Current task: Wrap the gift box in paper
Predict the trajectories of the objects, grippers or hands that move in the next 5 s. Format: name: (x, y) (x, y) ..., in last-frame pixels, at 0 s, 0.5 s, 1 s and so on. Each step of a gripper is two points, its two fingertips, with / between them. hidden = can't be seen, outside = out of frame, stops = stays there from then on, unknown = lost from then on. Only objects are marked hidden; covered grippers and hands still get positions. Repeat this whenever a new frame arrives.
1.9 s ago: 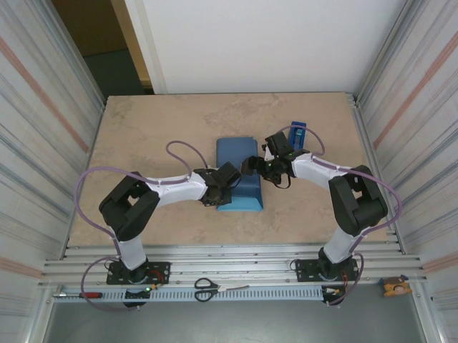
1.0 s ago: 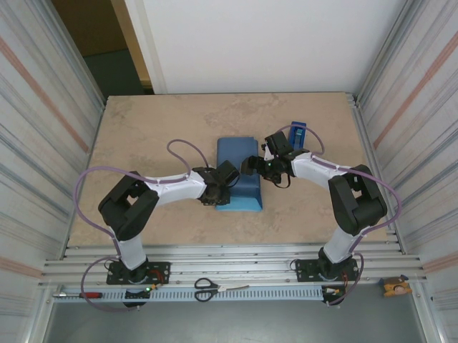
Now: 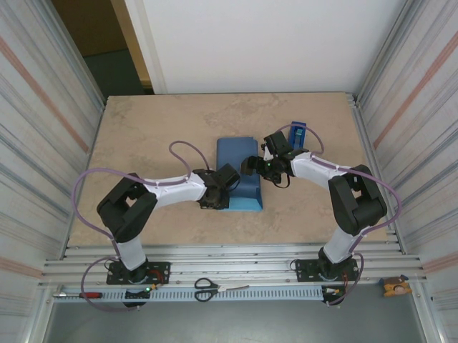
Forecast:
robot's left gripper: (216, 204)/(219, 204) (214, 196)/(221, 197) (217, 195)/(220, 195) (217, 195)/(218, 195) (215, 195)/(219, 195) (213, 198)/(219, 199) (213, 202)/(218, 203) (210, 201)/(221, 202) (203, 175)/(221, 171) (213, 172)/(230, 168) (214, 176)/(229, 172)
robot's right gripper: (244, 171)/(263, 177) (244, 171)/(263, 177) (244, 171)/(263, 177) (244, 171)/(263, 177) (244, 171)/(263, 177) (243, 171)/(263, 177) (243, 172)/(263, 177) (243, 172)/(263, 177) (246, 161)/(267, 165) (272, 204)/(274, 205) (262, 201)/(263, 202)

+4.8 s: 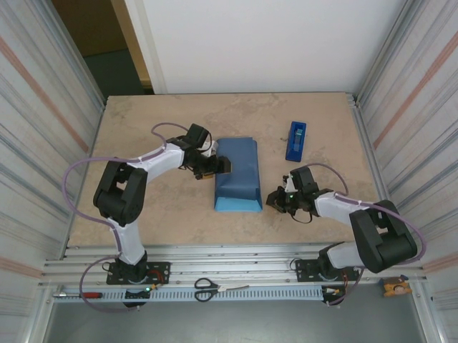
robot's right gripper: (266, 202)/(267, 203) (257, 201)/(259, 202) (255, 198)/(257, 199) (254, 196)/(255, 197) (260, 191)/(261, 193) (257, 194)/(259, 196) (255, 195)/(256, 197) (255, 193)/(256, 194) (251, 190)/(252, 191) (255, 191)/(256, 192) (261, 195)/(261, 196)

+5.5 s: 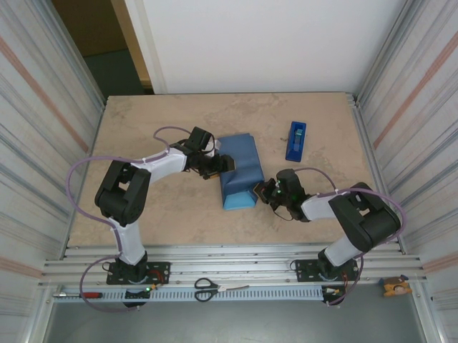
robot's left gripper: (220, 174)/(233, 170) (220, 174)/(233, 169) (220, 174)/(233, 170) (220, 174)/(233, 170) (220, 174)/(233, 170) (220, 174)/(233, 170) (220, 174)/(233, 170) (218, 173)/(233, 169) (217, 170)/(233, 171) (236, 169)/(249, 183) (234, 170)/(245, 185)
robot's right gripper: (254, 188)/(254, 189) (253, 188)/(254, 189) (254, 191)/(254, 191) (251, 189)/(251, 189) (251, 189)/(252, 190) (268, 196)/(268, 196) (264, 197)/(264, 198) (257, 194)/(257, 194) (262, 193)/(262, 194) stops

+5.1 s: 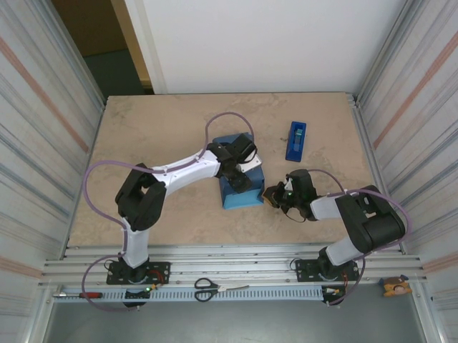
robot's right gripper: (262, 194)/(263, 194) (257, 189)/(258, 190) (254, 187)/(255, 187) (262, 188)/(263, 188) (263, 193)/(263, 194) (255, 187)/(255, 188) (253, 187)/(254, 187) (255, 191)/(255, 191) (250, 198)/(250, 198) (262, 190)/(262, 190) (263, 188)/(263, 188)

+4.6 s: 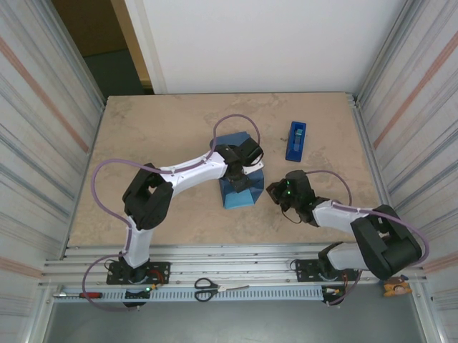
robot's right gripper: (267, 188)/(267, 188) (263, 187)/(263, 187) (259, 181)/(259, 181) (256, 185)/(256, 185) (253, 192)/(254, 193) (248, 197)/(248, 198) (267, 183)/(267, 184) (258, 180)/(258, 180) (255, 181)/(255, 181) (246, 195)/(246, 195) (269, 180)/(269, 180)

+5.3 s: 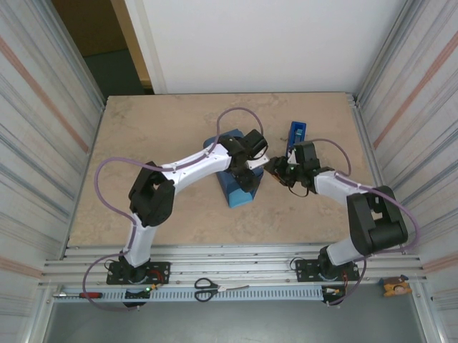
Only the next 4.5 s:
robot's left gripper: (237, 167)/(249, 185) (195, 159)/(215, 158) (204, 164)/(220, 156) (198, 184)/(202, 181) (205, 199)/(206, 198) (213, 203)/(213, 203) (219, 198)/(219, 197) (222, 196)/(222, 195) stops
robot's right gripper: (265, 167)/(272, 173) (251, 157)/(259, 164) (246, 167)/(257, 173) (232, 161)/(235, 160) (233, 167)/(233, 167) stops

